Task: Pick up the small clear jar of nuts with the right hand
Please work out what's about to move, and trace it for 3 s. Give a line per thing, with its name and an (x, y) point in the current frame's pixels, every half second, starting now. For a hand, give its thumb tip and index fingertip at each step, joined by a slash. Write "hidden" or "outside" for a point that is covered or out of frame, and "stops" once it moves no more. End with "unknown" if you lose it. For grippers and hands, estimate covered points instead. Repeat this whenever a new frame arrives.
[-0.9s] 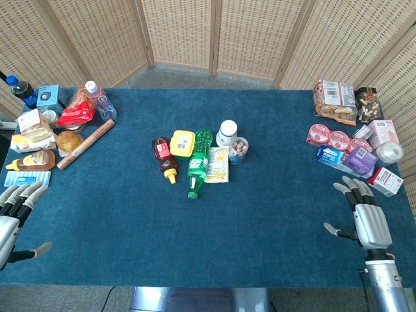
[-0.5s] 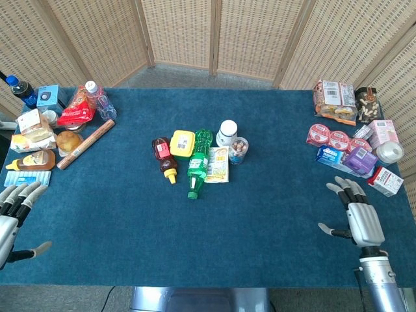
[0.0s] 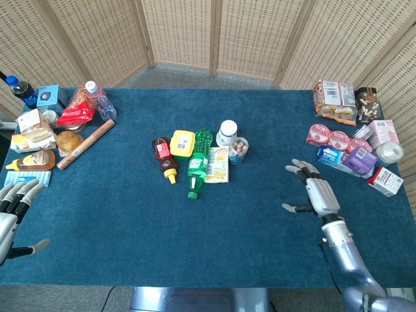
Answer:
small clear jar of nuts: (238, 151) (238, 151) (238, 151) (238, 151) (237, 153) (239, 151) (247, 149)
right robot hand: (282, 205)/(285, 167) (261, 181)/(265, 143) (244, 167)/(254, 127) (237, 162)/(247, 125) (233, 161)/(241, 137) (234, 159)/(241, 139) (242, 158)/(250, 137)

